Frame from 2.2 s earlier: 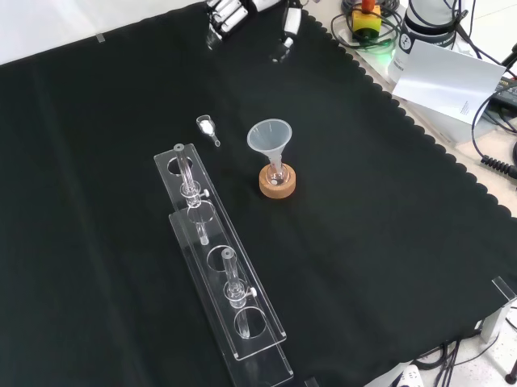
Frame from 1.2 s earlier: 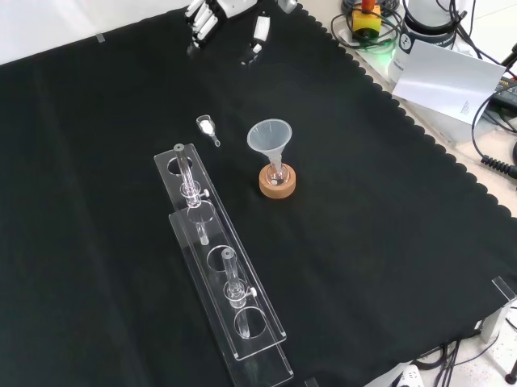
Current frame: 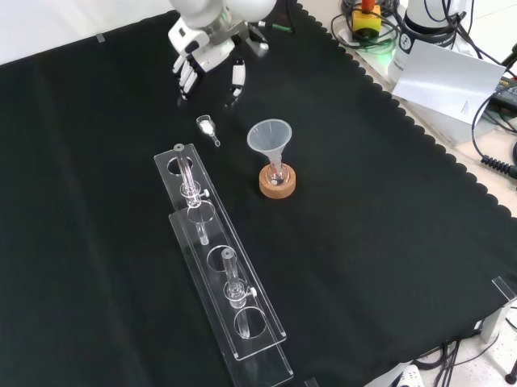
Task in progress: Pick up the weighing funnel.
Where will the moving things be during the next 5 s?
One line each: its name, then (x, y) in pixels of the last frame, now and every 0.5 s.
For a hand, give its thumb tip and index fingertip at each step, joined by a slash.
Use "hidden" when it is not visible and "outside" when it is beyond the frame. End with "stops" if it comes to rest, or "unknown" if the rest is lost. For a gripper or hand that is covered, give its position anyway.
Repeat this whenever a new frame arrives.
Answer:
white and black robot hand: (227, 106)/(180, 105) (225, 111)/(179, 110) (223, 116)/(177, 116) (221, 121)/(176, 121) (224, 128)/(180, 127) (224, 125)/(183, 128) (224, 123)/(184, 128) (223, 123)/(187, 127) (224, 124)/(190, 128) stops

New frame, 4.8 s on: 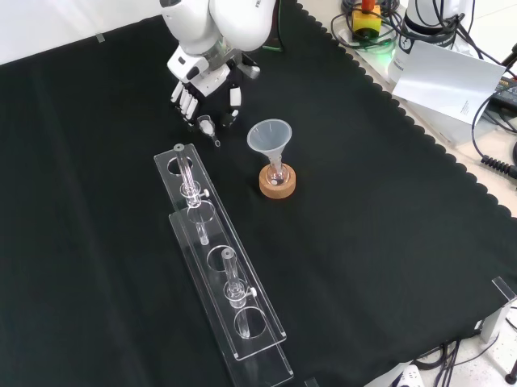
glass weighing funnel with white powder: (208, 129) (208, 129) (208, 129) (208, 129) (208, 129) (209, 129) (209, 129) (209, 129) (210, 129) (211, 126) (212, 113)
white and black robot hand: (224, 125)/(191, 131) (222, 125)/(191, 130) (222, 125)/(191, 130) (222, 126)/(192, 131) (222, 127)/(193, 132) (222, 128)/(194, 133) (221, 129)/(193, 133) (221, 129)/(193, 134) (221, 128)/(194, 132) (223, 126)/(199, 128) (225, 113)/(199, 116)

